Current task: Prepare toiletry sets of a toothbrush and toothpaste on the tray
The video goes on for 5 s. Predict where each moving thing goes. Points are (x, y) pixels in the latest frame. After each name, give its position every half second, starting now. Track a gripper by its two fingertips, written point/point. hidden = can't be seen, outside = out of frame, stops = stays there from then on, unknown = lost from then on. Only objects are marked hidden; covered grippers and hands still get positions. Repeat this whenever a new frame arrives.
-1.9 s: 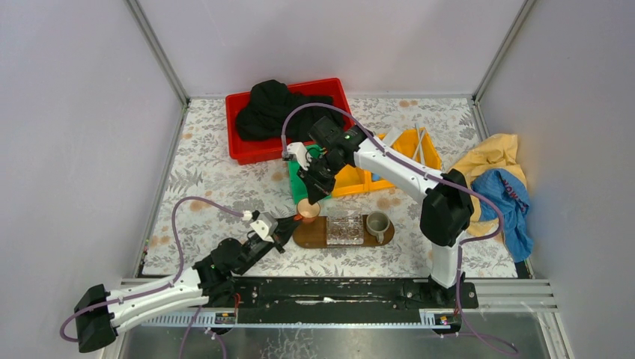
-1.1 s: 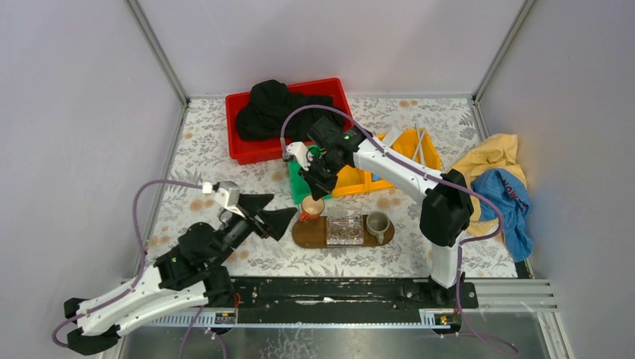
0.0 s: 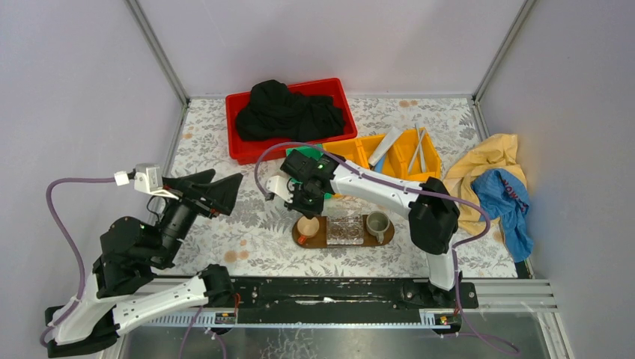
robot's left gripper: (217, 171)/(243, 175) (215, 172)/(241, 176) (216, 172)/(241, 176) (229, 175)/(251, 185) (248, 175)/(267, 191) (300, 183)/(324, 201) (284, 156)/(310, 172) (279, 170)/(304, 184) stops
robot's right gripper: (310, 216)/(310, 216) (310, 218)/(310, 217) (309, 221)/(310, 214) (310, 216)/(312, 198) (362, 178)/(369, 162) (397, 157)/(415, 142) (402, 138)/(420, 128) (403, 130)/(419, 126) (391, 130)/(405, 129) (392, 136)/(404, 138) (390, 136)/(398, 139)

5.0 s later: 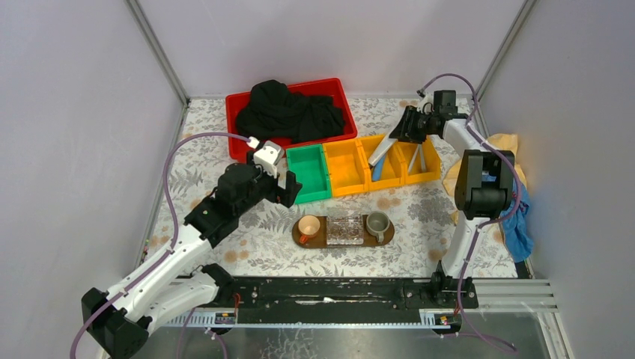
white toothpaste tube: (385, 146) (382, 144) (386, 138) (393, 113) (371, 158) (354, 181) (345, 197) (342, 198) (341, 204) (341, 210) (339, 213)
robot's right gripper: (390, 136)/(399, 139) (391, 133)/(393, 134) (395, 126)/(395, 126) (406, 101)/(406, 101) (382, 144)/(382, 144) (359, 168)/(359, 168) (347, 185)/(347, 185) (343, 187)/(343, 187) (343, 193)/(343, 193) (342, 199)/(342, 199) (340, 203)/(340, 203)

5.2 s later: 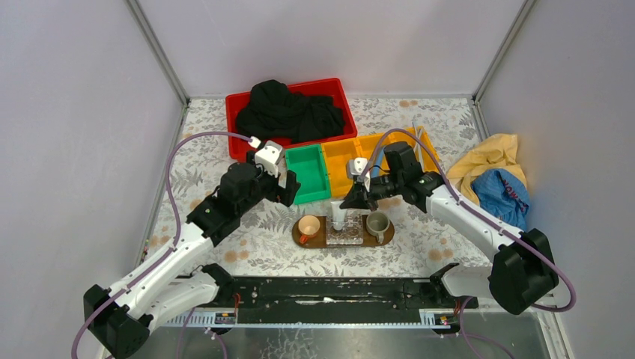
robot's right gripper: (340, 205)/(340, 205) (339, 205)/(339, 205) (339, 210)/(338, 202) (344, 218)/(342, 191) (380, 169)/(392, 151) (376, 148)/(389, 145) (374, 149)/(387, 149) (374, 154)/(388, 154) (374, 155)/(388, 157) (373, 161)/(386, 163) (376, 162)/(380, 163)

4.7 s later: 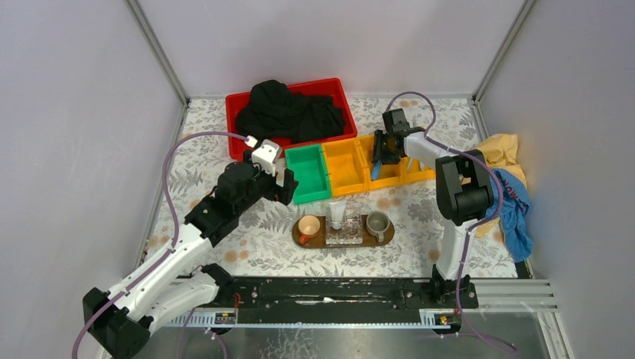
blue toothpaste tube: (378, 163) (382, 151) (386, 139) (389, 140) (391, 144) (390, 148) (393, 148) (387, 153) (384, 179) (382, 184) (380, 186)
robot's left gripper: (272, 168)/(297, 181) (271, 168)/(297, 181) (272, 167)/(298, 179) (305, 167)/(312, 181) (371, 194)/(375, 212) (395, 181)/(403, 193) (400, 173)/(404, 176) (385, 175)/(388, 182) (374, 198)/(376, 205) (372, 198)/(374, 206) (367, 190)/(374, 210)
robot's right gripper: (374, 161)/(383, 163) (377, 160)/(381, 160) (387, 134)/(392, 134) (391, 137)/(395, 135) (391, 142)/(392, 139) (391, 150)/(391, 147) (392, 153)/(392, 150) (389, 184)/(389, 155) (389, 172)/(387, 153) (389, 172)/(387, 160) (387, 166)/(387, 166)

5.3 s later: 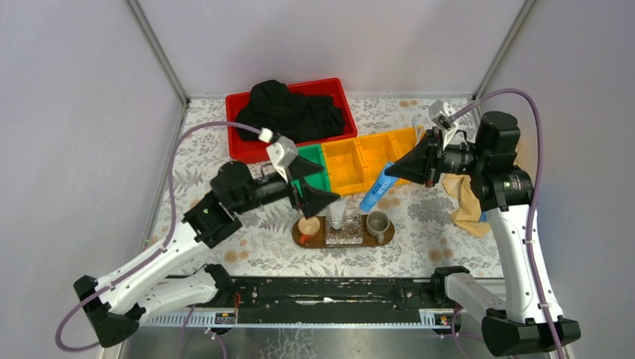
blue toothpaste tube: (379, 186) (368, 198) (359, 204) (355, 206) (354, 209) (353, 213) stops
robot's left gripper: (325, 168)/(340, 193) (262, 162)/(288, 169) (253, 168)/(281, 174) stops
robot's right gripper: (385, 169)/(385, 169) (365, 188)/(365, 188) (358, 190)/(358, 190) (353, 193)/(353, 193) (350, 196)/(350, 196) (350, 201)/(350, 201) (348, 204)/(348, 204) (348, 205)/(348, 205) (348, 208)/(349, 203) (349, 217)/(351, 196) (372, 199)/(381, 172)

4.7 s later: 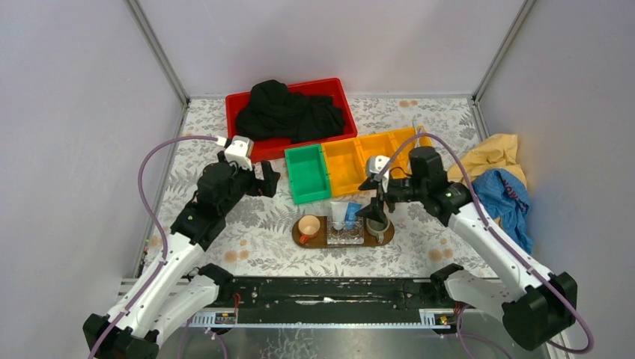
light blue toothbrush: (418, 143) (418, 143) (418, 143) (418, 143) (418, 143) (418, 143) (418, 143) (420, 140) (423, 125) (401, 144) (387, 176)
robot's left gripper: (252, 166)/(279, 173) (251, 166)/(279, 173) (251, 166)/(279, 173) (251, 166)/(279, 173) (251, 166)/(279, 173) (251, 166)/(279, 173) (252, 166)/(279, 173) (252, 166)/(279, 173) (253, 167)/(280, 174) (288, 161)/(300, 172) (345, 170)/(355, 189)
robot's right gripper: (356, 213)/(359, 189) (380, 177)/(398, 158) (400, 150)/(422, 146) (410, 144)/(419, 145) (411, 153)/(418, 153) (410, 156)/(416, 157) (410, 156)/(415, 156) (412, 156)/(412, 156) (420, 135)/(420, 135) (394, 149)/(395, 149) (381, 184)/(381, 183)

